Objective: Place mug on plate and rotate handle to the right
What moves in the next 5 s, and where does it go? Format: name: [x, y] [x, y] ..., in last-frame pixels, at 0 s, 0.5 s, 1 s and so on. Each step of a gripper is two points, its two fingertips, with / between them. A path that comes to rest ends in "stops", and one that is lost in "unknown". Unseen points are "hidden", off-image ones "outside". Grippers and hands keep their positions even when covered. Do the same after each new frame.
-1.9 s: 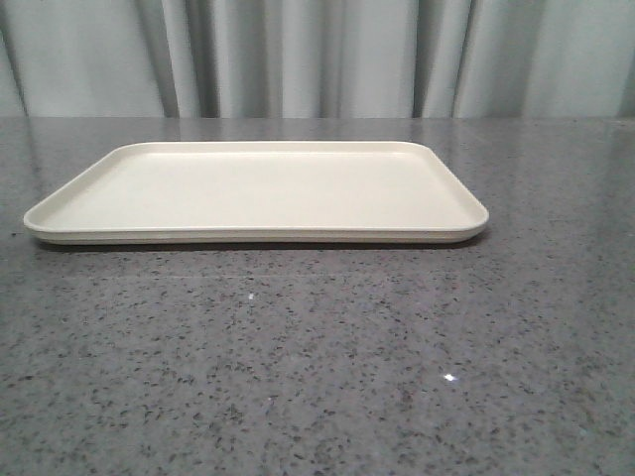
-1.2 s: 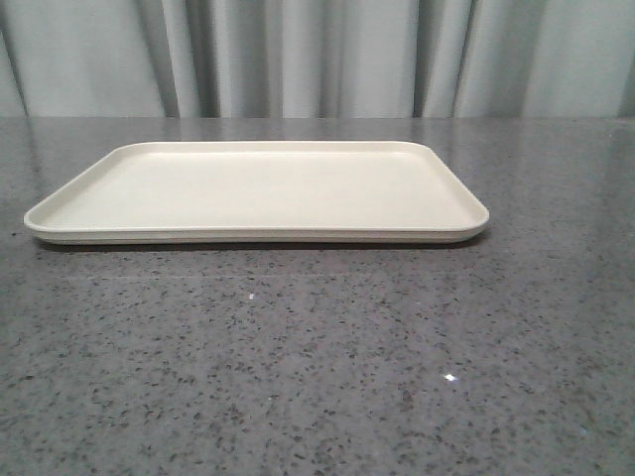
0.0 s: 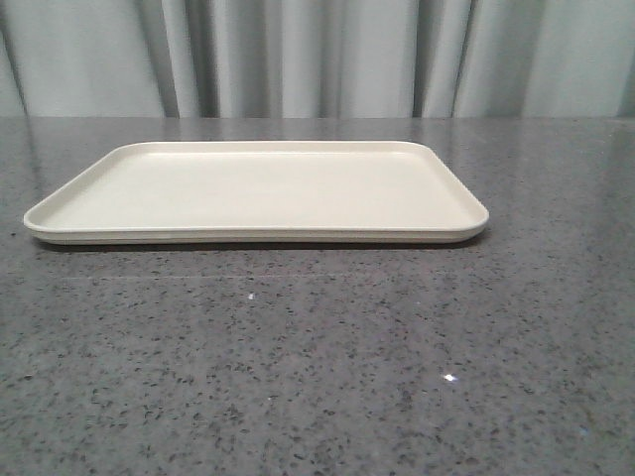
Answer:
white smiley mug with black handle: hidden hidden hidden [155, 14] [216, 69] [263, 128] [266, 145] stops
left gripper: outside outside outside outside [222, 60]/[208, 65] [229, 81]/[214, 86] [233, 96]/[217, 101] [240, 97]/[213, 102] outside outside outside

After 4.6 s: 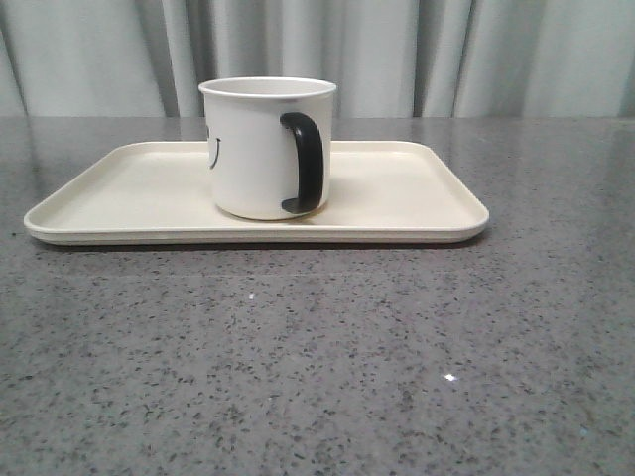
white smiley mug with black handle: [268, 148] [268, 148] [268, 148] [268, 148] [268, 148] [268, 135] [268, 101] [268, 68] [275, 57] [288, 60] [293, 80]
right gripper: outside outside outside outside [311, 45]/[348, 64] [295, 48]/[329, 65] [295, 43]/[319, 56] [296, 38]/[310, 47] [293, 35]/[302, 42] [289, 33]/[297, 38] [284, 50]/[293, 54]

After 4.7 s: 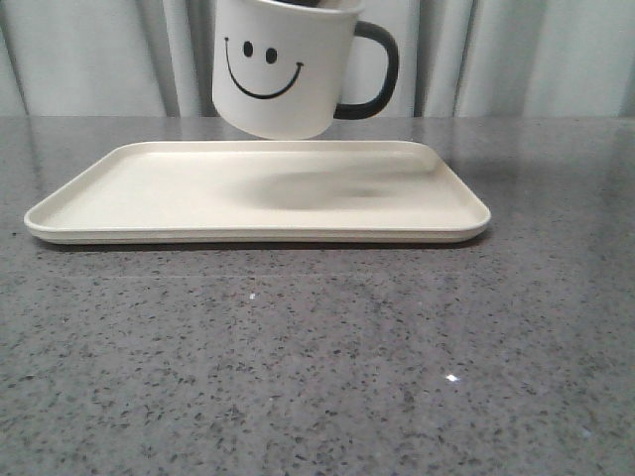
white smiley mug with black handle: [293, 61] [294, 92] [294, 123] [285, 140] [279, 143] [279, 143] [272, 144] [268, 148] [265, 153] stops
right gripper: [287, 32]/[295, 37] [283, 63]/[291, 67] [278, 94]/[287, 97] [268, 111]/[277, 113] [262, 113]/[271, 115] [262, 113]/[271, 115] [256, 114]/[265, 116] [254, 114]/[265, 116] [253, 115]/[268, 117] [245, 92]/[263, 90] outside

